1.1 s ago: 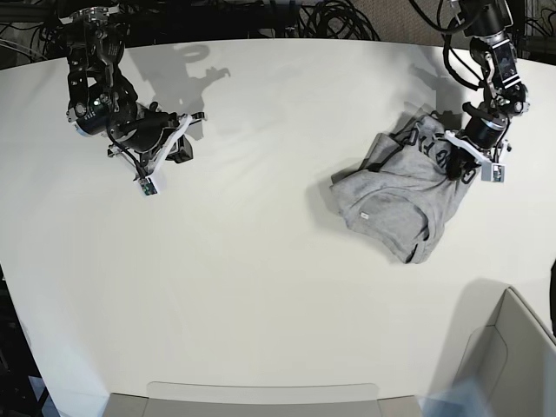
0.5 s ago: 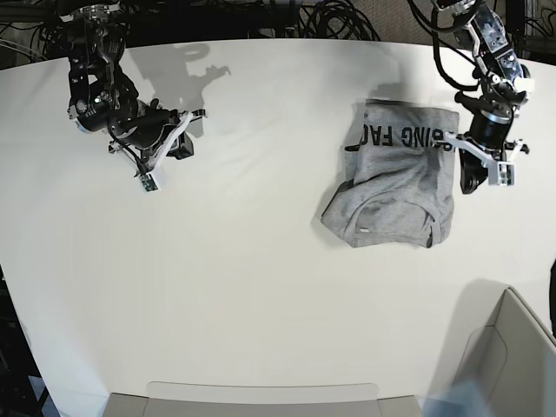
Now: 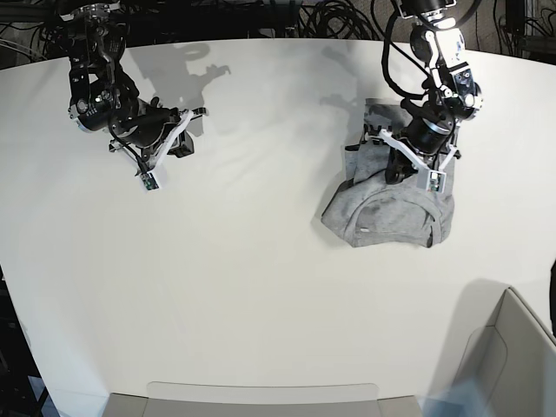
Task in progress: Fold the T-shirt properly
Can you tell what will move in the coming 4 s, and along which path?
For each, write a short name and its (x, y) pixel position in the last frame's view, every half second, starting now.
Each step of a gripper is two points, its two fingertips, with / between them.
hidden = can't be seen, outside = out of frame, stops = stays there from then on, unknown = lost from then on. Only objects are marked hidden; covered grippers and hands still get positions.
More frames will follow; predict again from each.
gray T-shirt with black lettering: (397, 175) (414, 193) (454, 198) (469, 196) stops
robot's left gripper: (378, 169)/(378, 169) (393, 172)/(393, 172) (451, 179)/(451, 179) (461, 208)/(461, 207) (454, 129)/(454, 129) (460, 63)/(460, 63) outside outside outside
robot's right gripper: (187, 151)/(187, 151) (184, 150)/(184, 150) (179, 151)/(178, 151) (189, 183)/(188, 183) (203, 110)/(203, 110) (208, 30)/(208, 30) outside outside outside

